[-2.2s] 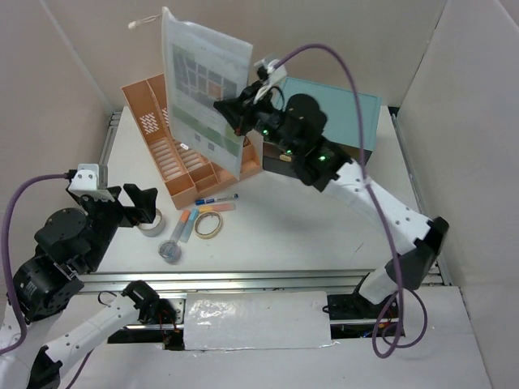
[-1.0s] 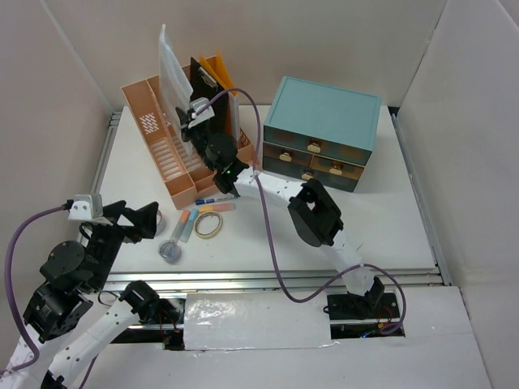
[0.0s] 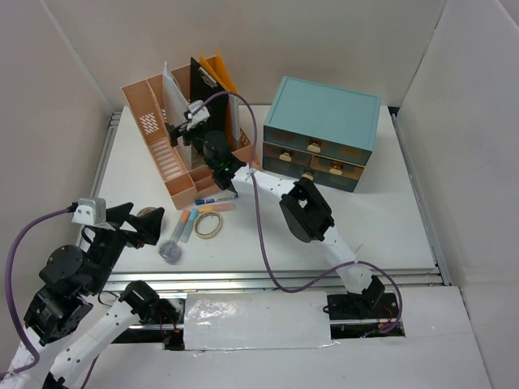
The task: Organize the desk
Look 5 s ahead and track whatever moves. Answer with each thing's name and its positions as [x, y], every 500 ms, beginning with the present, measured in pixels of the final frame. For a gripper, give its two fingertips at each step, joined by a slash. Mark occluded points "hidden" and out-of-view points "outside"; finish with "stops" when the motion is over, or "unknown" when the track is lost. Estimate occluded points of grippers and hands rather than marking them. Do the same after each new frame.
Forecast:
wide transparent drawer: [318, 143] [318, 143] [318, 143] [318, 143] [318, 143] [318, 143] [318, 143] [318, 143] [316, 147] [314, 154] [312, 158]
robot's left gripper: [133, 202]/[164, 206] [133, 202]/[164, 206] [142, 198]/[173, 200] [146, 201]/[176, 203] [152, 202]/[182, 206] [157, 203]/[186, 210] stops
robot's right gripper: [166, 123]/[191, 110] [169, 86]/[200, 73] [255, 101]/[289, 101] [320, 172]/[338, 185] [322, 156]/[334, 171] [314, 148]/[320, 164] [317, 141]/[319, 156] [317, 142]/[318, 149] [316, 143]/[316, 149] [312, 158]/[312, 164] [307, 169]/[307, 178]

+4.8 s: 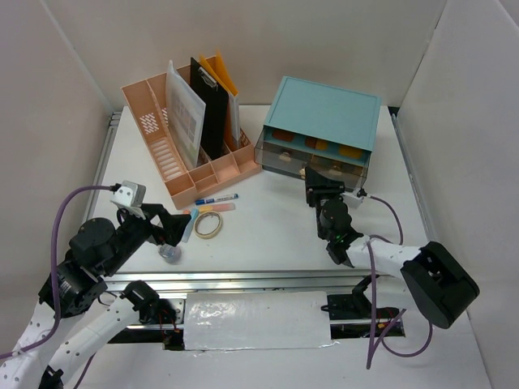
thin beige tape roll: [208, 224] [208, 224] [208, 224] [208, 224] hidden [208, 234] [216, 218] [281, 132] hidden hidden hidden
robot's left gripper: [163, 204]/[191, 213] [154, 203]/[183, 207] [128, 212]/[159, 201] [99, 222]/[127, 204] [104, 218]/[133, 202] [107, 217]/[137, 201] [105, 217]/[134, 201] [107, 216]/[136, 201] [109, 215]/[139, 202] [110, 215]/[140, 201] [112, 215]/[143, 199]
robot's right gripper: [309, 167]/[308, 173] [303, 171]/[302, 187] [246, 190]/[265, 201] [170, 206]/[199, 200] [203, 228]/[226, 222] [217, 227]/[219, 226] [226, 212]/[226, 212] [307, 123]/[307, 123] [318, 125]/[318, 125] [314, 137]/[327, 139] [296, 130]/[329, 134]

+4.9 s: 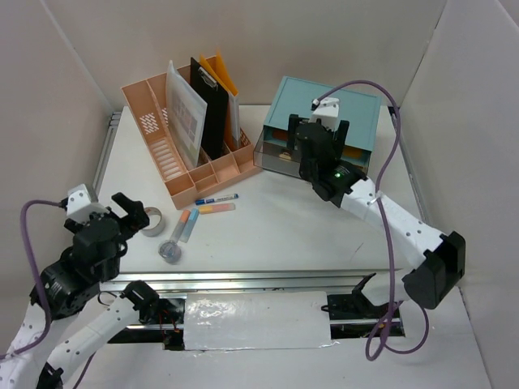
wide transparent drawer: [311, 160] [311, 160] [311, 160] [311, 160] [311, 160] [311, 160] [311, 160] [311, 160] [311, 160] [312, 158] [315, 150]
wide grey tape roll: [150, 221] [148, 216] [145, 212] [143, 207] [236, 145] [292, 130] [298, 145] [296, 150] [300, 148] [301, 147] hidden
robot's left gripper: [111, 216]/[141, 200] [122, 213]/[143, 191] [137, 234]/[152, 212] [135, 224]/[137, 222] [192, 125]/[195, 124] [291, 134]/[293, 135] [284, 137]/[287, 137] [266, 135]/[295, 143] [221, 116]/[257, 117] [158, 186]/[193, 187] [163, 200]/[196, 202]
robot's right gripper: [300, 129]/[332, 134] [279, 141]/[312, 139] [273, 176]/[301, 168] [283, 179]/[310, 170] [317, 167]/[347, 165] [357, 164]/[387, 167] [350, 170]/[380, 171] [346, 171]/[377, 172] [298, 188]/[298, 188] [295, 176]/[295, 176] [302, 145]/[302, 145]

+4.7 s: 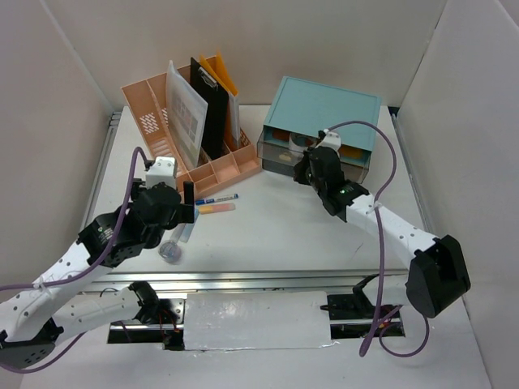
wide transparent drawer: [314, 154] [317, 146] stops
small transparent drawer: [287, 153] [287, 153] [287, 153] [287, 153] [287, 153] [287, 153] [286, 153] [280, 161] [276, 168] stops
robot's left gripper: [156, 198]/[190, 200] [167, 200]/[200, 203] [198, 207]/[226, 208] [213, 208]/[239, 205] [175, 209]/[203, 215] [183, 217]/[209, 228] [184, 217]/[210, 229] [183, 216]/[209, 227] [181, 215]/[207, 226] [166, 216]/[197, 218] [172, 217]/[203, 214]
robot's right gripper: [298, 165]/[298, 165] [303, 143]/[303, 143] [298, 147]/[318, 152] [289, 184]/[303, 195] [287, 159]/[291, 172] [288, 151]/[288, 162] [286, 152]/[286, 157] [275, 169]/[275, 174] [263, 189]/[267, 204] [230, 195]/[247, 205] [239, 199]/[267, 199]

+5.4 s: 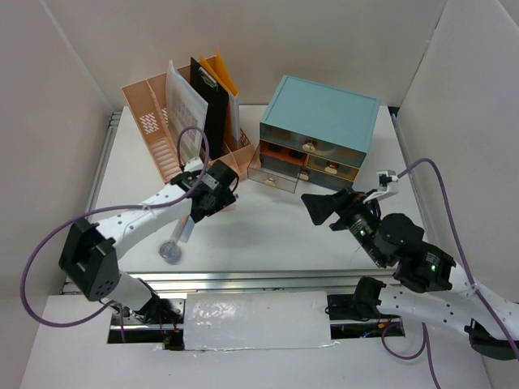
pink highlighter with yellow cap: [217, 208] [217, 208] [215, 210] [212, 212] [226, 207] [254, 181] [280, 155] [281, 151] stops
robot's left gripper: [202, 214]/[226, 200] [203, 219]/[219, 203] [202, 220]/[216, 205] [208, 216]/[211, 213] [234, 193]/[240, 187] [262, 152]/[267, 147] [257, 147]/[278, 129] [166, 190]/[184, 166] [167, 226]/[187, 209] [180, 225]/[199, 213] [192, 223]/[196, 220]
robot's right gripper: [301, 193]/[323, 194] [312, 209]/[335, 208] [314, 213]/[336, 211] [313, 216]/[334, 212] [315, 214]/[336, 211] [315, 213]/[337, 210] [315, 214]/[337, 211] [309, 215]/[331, 211] [300, 217]/[323, 212] [295, 219]/[317, 213] [294, 218]/[317, 212]

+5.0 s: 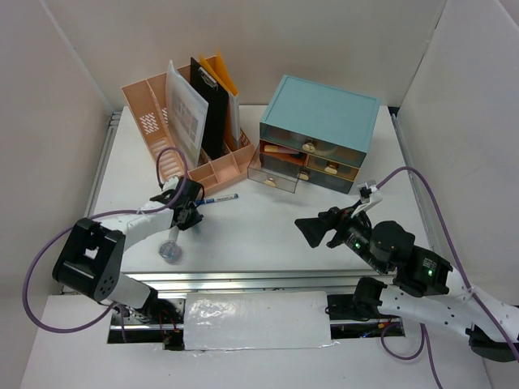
blue highlighter: hidden [236, 180] [257, 174] [286, 165] stops
grey highlighter with orange cap: [174, 224] [174, 224] [174, 224] [174, 224] [174, 224] [174, 224] [176, 224] [201, 206] [239, 179] [272, 156] [274, 168]
robot's left gripper: [191, 223]/[196, 220] [217, 206]/[223, 203] [263, 152]/[266, 151] [270, 148]/[287, 137] [176, 175]/[198, 155] [157, 230]/[179, 215] [168, 222]/[179, 215] [189, 211]/[195, 207] [234, 166]/[239, 162] [265, 144]/[278, 130] [265, 142]/[287, 131]
robot's right gripper: [294, 218]/[317, 212] [295, 217]/[319, 210] [306, 212]/[328, 207] [308, 214]/[330, 209] [304, 214]/[327, 208] [293, 217]/[315, 210] [298, 217]/[319, 209] [296, 214]/[318, 206] [308, 208]/[330, 201] [316, 209]/[339, 204] [319, 210]/[341, 204]

